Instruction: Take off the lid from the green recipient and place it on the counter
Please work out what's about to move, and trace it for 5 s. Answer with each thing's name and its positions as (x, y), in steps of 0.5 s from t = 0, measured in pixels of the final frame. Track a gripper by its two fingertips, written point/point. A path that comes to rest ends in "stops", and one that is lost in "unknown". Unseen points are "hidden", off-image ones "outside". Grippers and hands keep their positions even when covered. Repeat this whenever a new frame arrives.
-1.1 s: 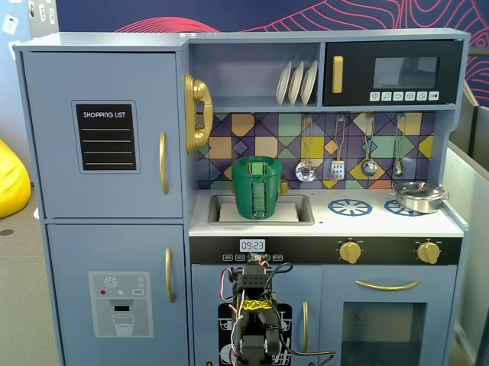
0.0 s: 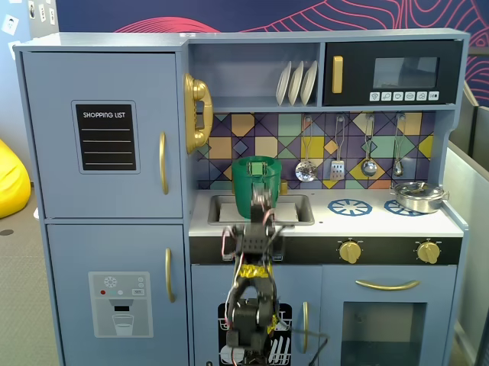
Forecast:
green round lid: (257, 165) (257, 165) (257, 165) (257, 165) (256, 165) (256, 165) (286, 151) (317, 160) (334, 188) (348, 211) (345, 212)
black robot gripper: (258, 220)/(264, 220) (248, 185)/(264, 185) (243, 172)/(264, 172) (244, 166)/(267, 168) (249, 167)/(263, 167) (251, 166)/(262, 166) (278, 153)/(288, 153) (305, 161)/(315, 162) (321, 187)/(332, 189) (331, 209)/(341, 212) (312, 211)/(323, 213)

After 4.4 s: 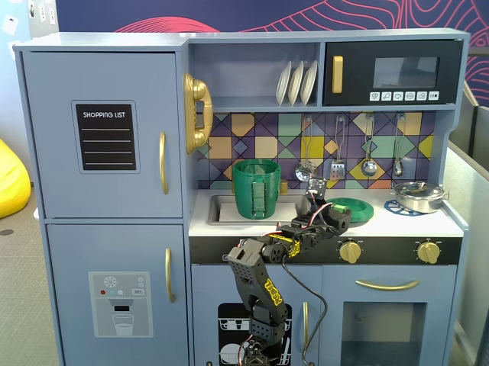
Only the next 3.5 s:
black robot gripper: (335, 208)/(345, 211) (316, 210)/(327, 213) (297, 212)/(309, 215) (280, 226)/(291, 228) (267, 258)/(274, 258) (258, 283)/(264, 283) stops

